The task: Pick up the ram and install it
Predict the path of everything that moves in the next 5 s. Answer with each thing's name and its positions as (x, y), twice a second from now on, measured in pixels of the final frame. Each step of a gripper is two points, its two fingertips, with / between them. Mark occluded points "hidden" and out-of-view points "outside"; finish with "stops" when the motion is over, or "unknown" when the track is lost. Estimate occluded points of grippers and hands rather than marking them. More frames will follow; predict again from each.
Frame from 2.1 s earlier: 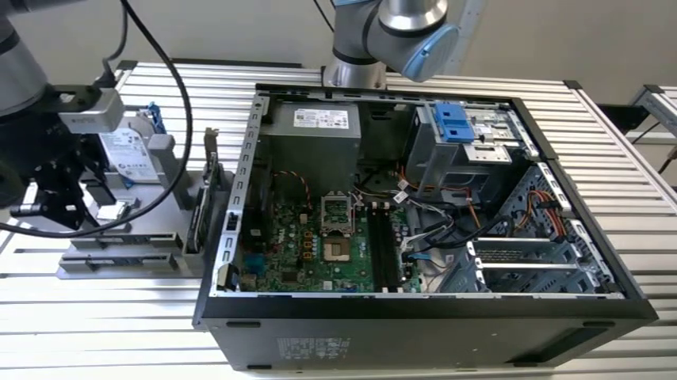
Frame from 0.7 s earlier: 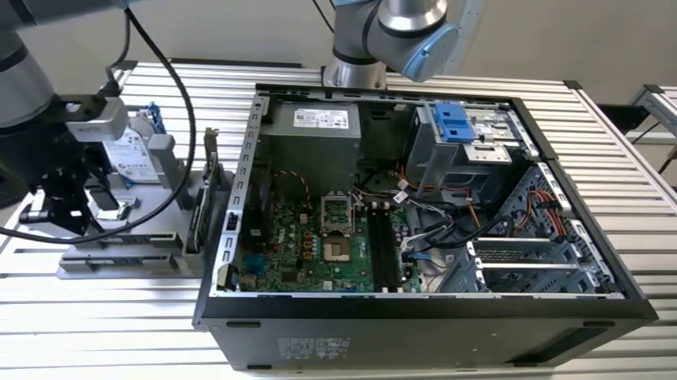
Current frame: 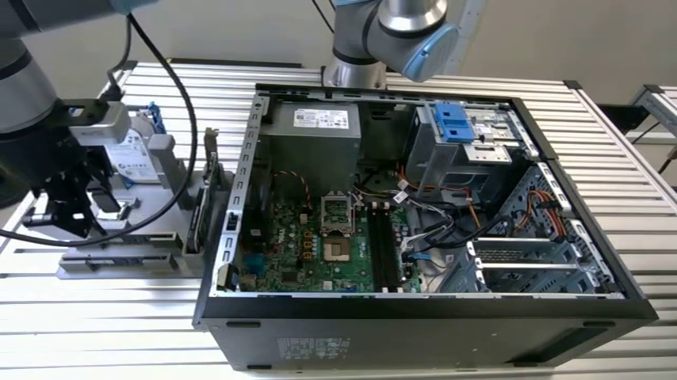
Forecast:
gripper: (91, 249)/(112, 196) (92, 251)/(113, 197) (94, 252)/(113, 199) (95, 254)/(114, 200) (96, 256)/(115, 203) (95, 258)/(114, 205) (95, 259)/(114, 206) (96, 259)/(115, 206) (97, 262)/(115, 208) (98, 268)/(116, 213) (98, 274)/(116, 219)

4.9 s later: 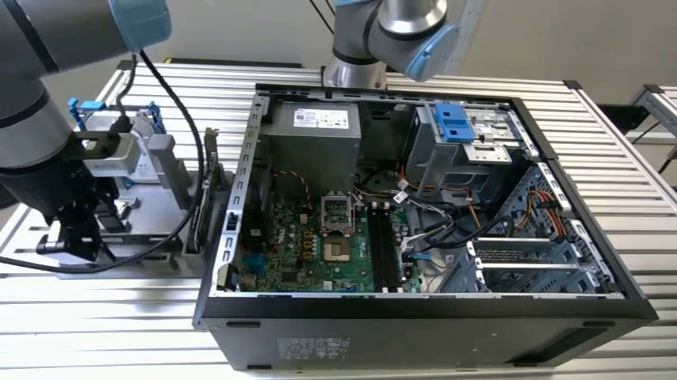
gripper: (98, 273)/(116, 218) (98, 277)/(117, 222) (100, 279)/(118, 224) (101, 282)/(120, 226) (102, 283)/(122, 228) (103, 285)/(123, 230) stops

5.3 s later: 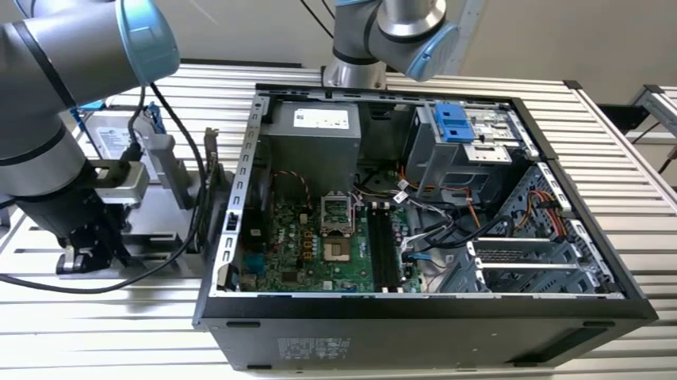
gripper: (105, 288)/(125, 233) (105, 288)/(125, 233) (117, 268)/(121, 259) (120, 264)/(120, 264) (120, 264)/(120, 264) (120, 264)/(120, 264) (120, 264)/(120, 264) (119, 263)/(119, 263) stops

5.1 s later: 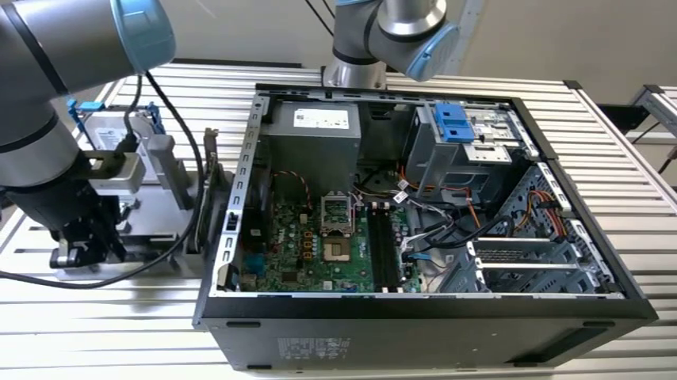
RAM stick: (111, 256) (110, 256) (109, 255) (108, 253) (106, 252) (105, 251) (104, 250) (104, 249) (102, 248) stops

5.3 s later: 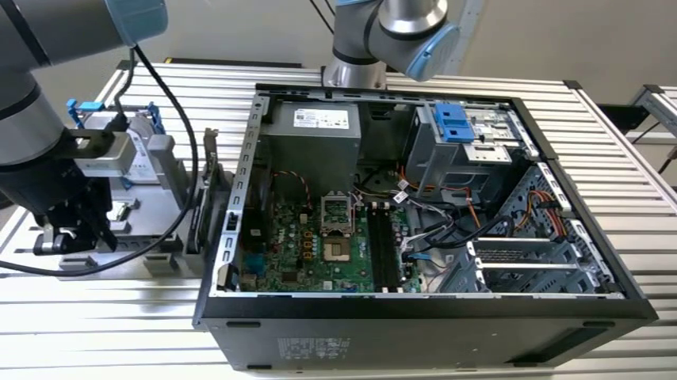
RAM stick: (98, 244) (97, 243) (96, 242) (96, 242) (96, 242) (95, 241) (94, 239) (92, 237) (89, 235) (87, 232) (85, 230)
gripper: (107, 248)/(107, 248) (106, 247)/(106, 247) (105, 246)/(105, 246) (105, 246)/(105, 246) (105, 246)/(105, 246) (105, 246)/(105, 246) (104, 244)/(104, 244) (102, 242)/(102, 242) (101, 240)/(101, 240) (99, 238)/(99, 238) (97, 235)/(97, 235)

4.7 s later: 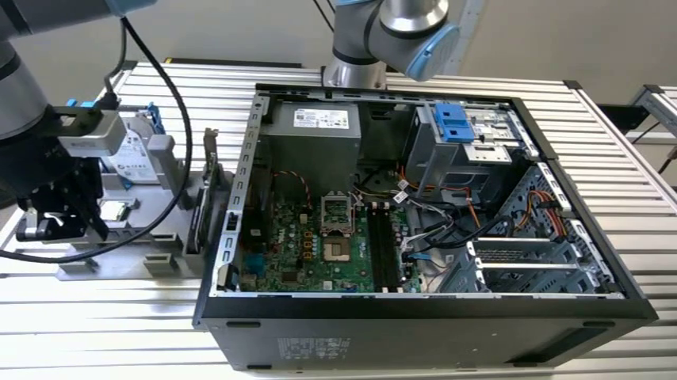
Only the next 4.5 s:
RAM stick: (86, 231) (84, 229) (82, 227) (81, 226) (79, 225) (78, 225) (76, 223) (74, 222) (73, 220) (70, 218)
gripper: (98, 237)/(98, 237) (96, 235)/(96, 235) (95, 234)/(95, 234) (94, 233)/(94, 233) (93, 232)/(93, 232) (93, 231)/(93, 231) (92, 229)/(92, 229) (91, 228)/(91, 228) stops

